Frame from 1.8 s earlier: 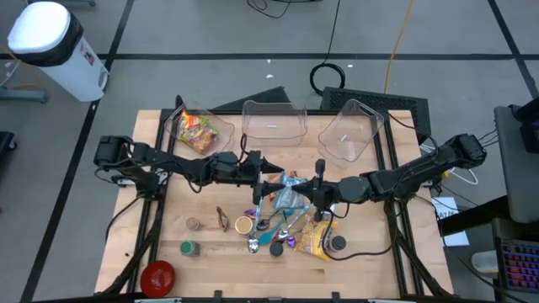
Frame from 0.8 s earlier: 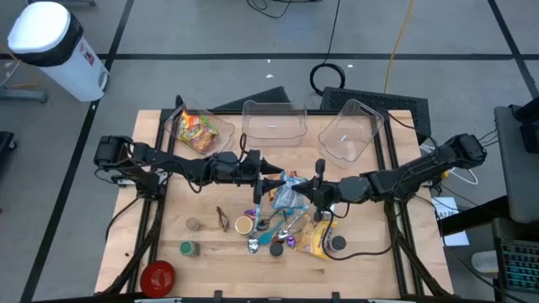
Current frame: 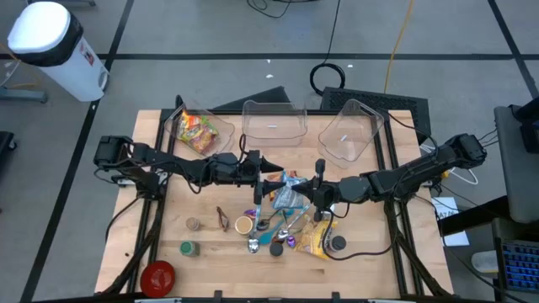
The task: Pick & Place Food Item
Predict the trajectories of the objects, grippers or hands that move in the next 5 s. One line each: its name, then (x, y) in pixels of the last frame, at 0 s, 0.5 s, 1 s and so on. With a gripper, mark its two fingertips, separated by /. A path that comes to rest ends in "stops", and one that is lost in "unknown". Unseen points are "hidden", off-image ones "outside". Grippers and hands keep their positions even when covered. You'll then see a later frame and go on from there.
light blue snack bag: (290, 193) (290, 193) (289, 191) (288, 190) (278, 180) (262, 163) (221, 120) hidden hidden hidden (216, 145)
robot's left gripper: (284, 169)/(286, 183) (286, 169)/(288, 184) (286, 173)/(288, 184) (287, 176)/(287, 181) (287, 177)/(287, 178) (261, 154)/(261, 154) (220, 113)/(220, 113) (215, 117)/(215, 117) (221, 131)/(221, 132) (222, 137)/(222, 137) (225, 141)/(225, 142)

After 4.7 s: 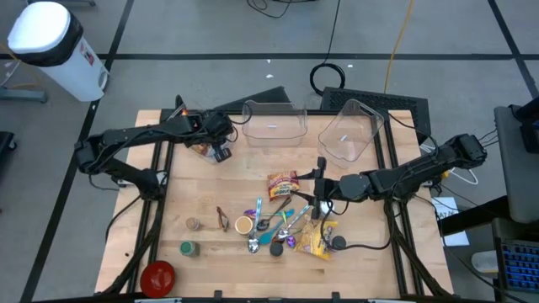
robot's left gripper: (223, 137)/(224, 138) (224, 142)/(225, 144) (219, 137)/(224, 146) (217, 131)/(225, 144) (234, 145)/(236, 161) (217, 154)/(217, 170) (215, 160)/(214, 177) (215, 167)/(212, 183) (214, 182)/(206, 199) stops
robot's right gripper: (290, 190)/(292, 178) (290, 190)/(292, 178) (290, 189)/(292, 178) (290, 190)/(292, 178) (291, 191)/(293, 180) (291, 191)/(293, 180) (291, 191)/(293, 180) (291, 191)/(293, 180) (291, 191)/(293, 180) (290, 195)/(291, 183) (302, 231)/(300, 213)

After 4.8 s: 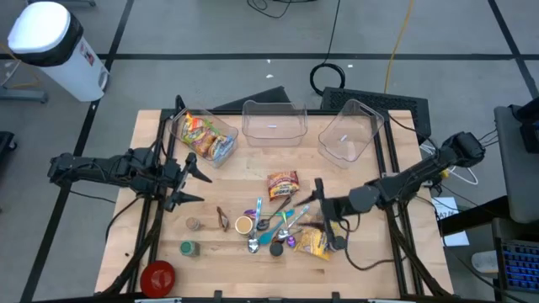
yellow chip bag: (315, 238) (315, 238) (315, 238) (316, 239) (317, 240) (316, 239) (309, 236) (303, 233) stops
robot's right gripper: (298, 227)/(294, 210) (302, 237)/(299, 220) (304, 229)/(304, 214) (307, 233)/(306, 219) (309, 233)/(308, 228) (306, 230)/(305, 230) (299, 227)/(299, 227) (300, 231)/(298, 221) (300, 227)/(299, 215) (301, 224)/(300, 218) (302, 219)/(302, 219)

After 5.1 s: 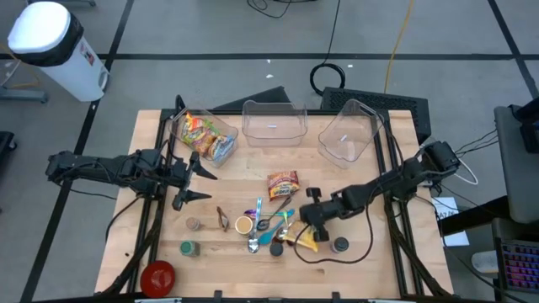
yellow chip bag: (300, 233) (295, 221) (290, 211) (288, 210) (288, 210) (288, 210) (287, 208) (278, 200) (246, 168) (207, 130) (194, 117)
robot's left gripper: (218, 179)/(212, 197) (218, 178)/(212, 195) (234, 178)/(228, 195) (257, 178)/(253, 194) (283, 188)/(280, 205) (290, 191)/(287, 208) (289, 197)/(288, 202) (283, 195)/(283, 196) (238, 141)/(238, 142) (199, 98)/(200, 98) (197, 93)/(198, 93)
robot's right gripper: (302, 219)/(302, 218) (298, 213)/(298, 213) (293, 203)/(293, 203) (289, 206)/(289, 206) (289, 205)/(289, 205) (289, 205)/(289, 205) (289, 204)/(289, 204) (289, 200)/(289, 198) (288, 204)/(288, 193) (287, 201)/(288, 190) (287, 198)/(287, 187)

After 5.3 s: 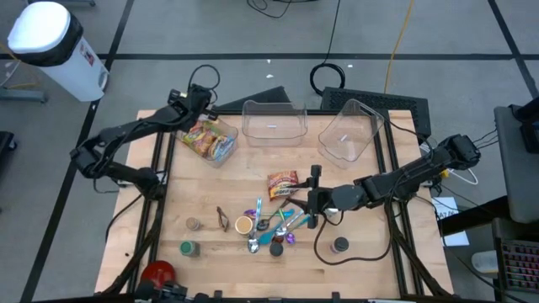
robot's left gripper: (198, 98)/(199, 98) (192, 108)/(193, 109) (188, 133)/(190, 133) (179, 138)/(190, 142) (181, 131)/(196, 140) (218, 138)/(227, 152) (228, 134)/(234, 150) (231, 141)/(236, 157) stops
robot's right gripper: (287, 198)/(287, 187) (287, 198)/(287, 187) (287, 198)/(287, 187) (287, 198)/(287, 187) (287, 198)/(288, 188) (292, 186)/(294, 176) stops

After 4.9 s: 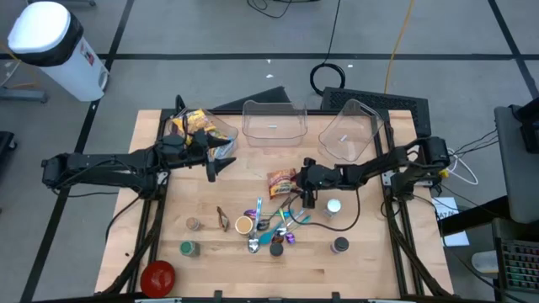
red snack bag: (283, 183) (284, 181) (285, 181) (284, 182) (282, 187) (283, 193) (284, 193) (285, 193) (287, 188) (293, 189) (297, 190)
robot's left gripper: (231, 142)/(236, 158) (231, 142)/(236, 159) (231, 142)/(236, 159) (231, 142)/(236, 159) (231, 143)/(236, 159) (233, 145)/(239, 157) (241, 138)/(248, 148) (256, 156)/(259, 167) (265, 169)/(264, 180) (269, 172)/(269, 194) (271, 171)/(273, 193)
robot's right gripper: (290, 190)/(291, 179) (293, 186)/(293, 181) (293, 184)/(294, 183) (293, 183)/(293, 183) (288, 183)/(288, 183) (290, 187)/(290, 187) (291, 188)/(291, 188) (291, 188)/(291, 188) (295, 179)/(295, 179) (302, 161)/(302, 161) (302, 159)/(302, 159)

